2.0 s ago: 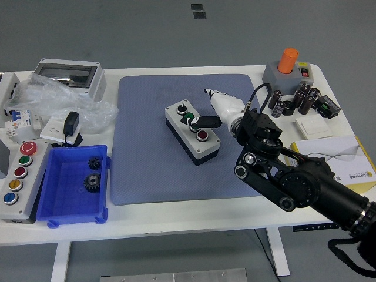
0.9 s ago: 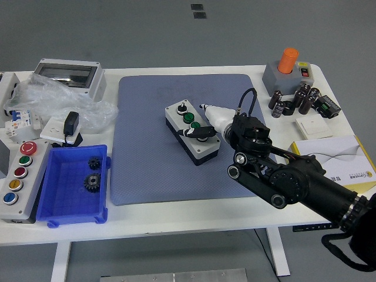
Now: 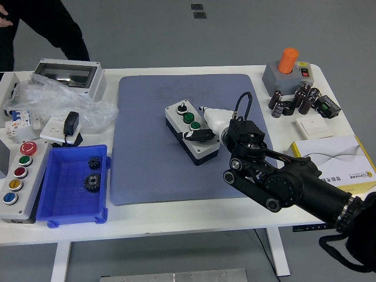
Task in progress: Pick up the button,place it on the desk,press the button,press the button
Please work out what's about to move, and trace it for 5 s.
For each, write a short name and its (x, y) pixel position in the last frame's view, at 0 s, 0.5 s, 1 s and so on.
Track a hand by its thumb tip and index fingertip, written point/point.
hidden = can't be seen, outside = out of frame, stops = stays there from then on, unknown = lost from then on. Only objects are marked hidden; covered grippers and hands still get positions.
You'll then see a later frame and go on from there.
grey four-button control box: (192, 132) (192, 132) (190, 133) (187, 135) (188, 135) (192, 133) (195, 134) (181, 144) (184, 143) (185, 142) (187, 143)
white and black button box: (3, 95) (3, 95) (3, 95) (3, 95) (3, 95) (3, 95) (4, 92) (1, 32) hidden hidden (1, 60)
white five-fingered robot hand: (178, 135)/(200, 108) (177, 138)/(198, 110) (177, 142)/(196, 113) (176, 145)/(193, 116) (179, 145)/(194, 115) (187, 142)/(199, 112) (193, 146)/(200, 113) (180, 155)/(182, 123) (184, 154)/(184, 122) (186, 153)/(185, 122) (188, 153)/(186, 123)
human hand on the left: (7, 14)/(12, 24) (113, 32)/(116, 41) (128, 46)/(128, 59) (75, 41)/(74, 47) (48, 50)/(47, 53) (15, 85)/(18, 84) (8, 75)/(2, 79) outside (18, 12)/(28, 9) (15, 12)/(25, 13) outside
human hand on the right: outside outside (191, 23)/(190, 29) (211, 56)/(214, 59) (205, 64)/(210, 66) (163, 61)/(165, 65) (163, 45)/(166, 48) (126, 25)/(125, 31) outside outside (137, 35)/(141, 42)

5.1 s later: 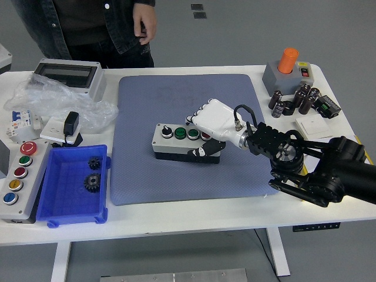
grey four-button control box: (187, 143) (189, 144) (189, 145) (190, 144) (190, 143) (192, 141) (194, 140) stops
white and black button box: (1, 60) (6, 92) (9, 93) stops
white five-fingered robot hand: (188, 153)/(187, 123) (189, 151)/(191, 126) (191, 152)/(192, 129) (197, 158)/(190, 121) (201, 159)/(188, 112) (208, 158)/(198, 112) (214, 156)/(206, 111) (214, 153)/(209, 107) (210, 152)/(208, 109) (205, 153)/(205, 114) (220, 137)/(211, 118)
human hand on the left: outside (17, 76)/(16, 76) (19, 66)/(21, 67) outside (32, 23)/(25, 31) (38, 24)/(32, 32) (45, 23)/(40, 29) (38, 16)/(34, 21) outside outside outside
human hand on the right: (137, 35)/(141, 42) (160, 22)/(161, 26) (166, 28)/(165, 32) (157, 32)/(158, 36) (143, 32)/(145, 37) (137, 36)/(139, 40) (135, 39)/(138, 43) (121, 39)/(125, 43) outside outside outside

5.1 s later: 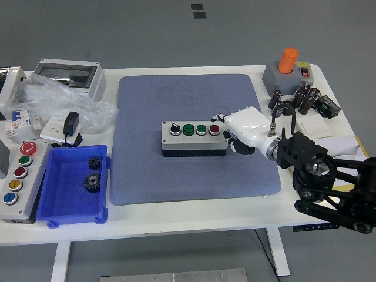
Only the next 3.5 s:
white five-fingered robot hand: (224, 133)/(212, 119) (226, 141)/(213, 128) (227, 116)/(214, 102) (235, 98)/(225, 86) (249, 98)/(243, 90) (301, 92)/(271, 92) (322, 86)/(287, 88) (331, 82)/(293, 86)

